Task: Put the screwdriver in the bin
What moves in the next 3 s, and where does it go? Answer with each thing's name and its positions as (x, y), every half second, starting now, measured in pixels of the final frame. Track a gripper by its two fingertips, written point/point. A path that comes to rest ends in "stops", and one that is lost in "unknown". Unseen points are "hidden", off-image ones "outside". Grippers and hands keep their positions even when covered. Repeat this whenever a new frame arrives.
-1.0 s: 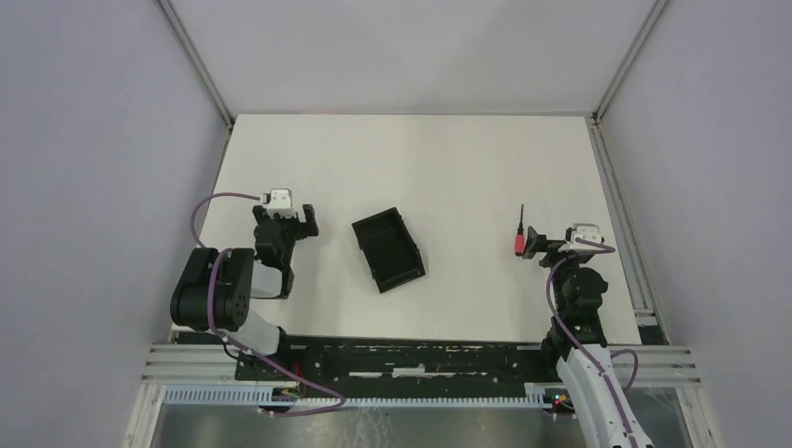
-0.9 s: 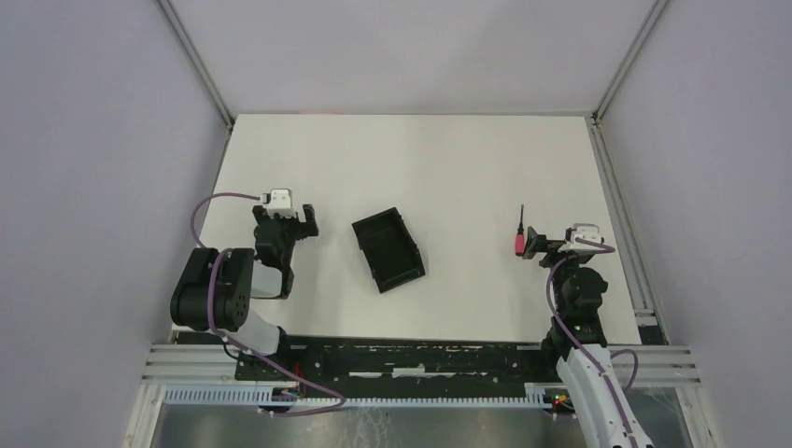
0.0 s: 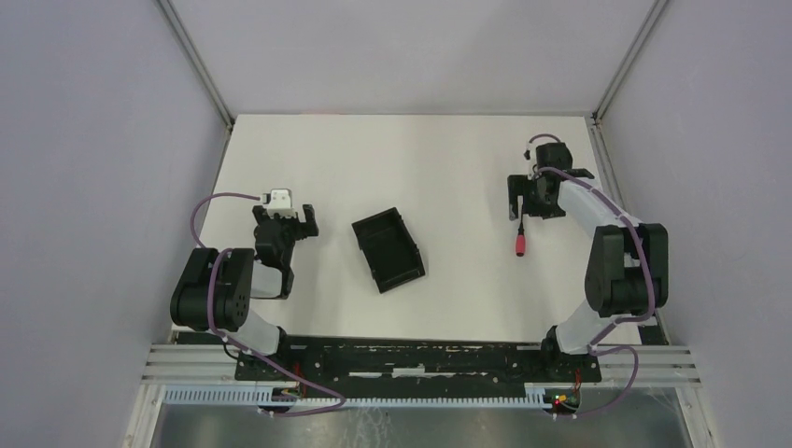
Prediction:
red-handled screwdriver: (520, 233) (526, 231) (508, 207) (433, 219) (393, 245) (394, 255) (395, 256)
right gripper: (512, 218)/(543, 218) (521, 228)/(534, 227) (505, 209)/(513, 207) (430, 221)/(437, 217) (387, 244)/(393, 239) (393, 244)/(405, 237) (403, 230)/(424, 219)

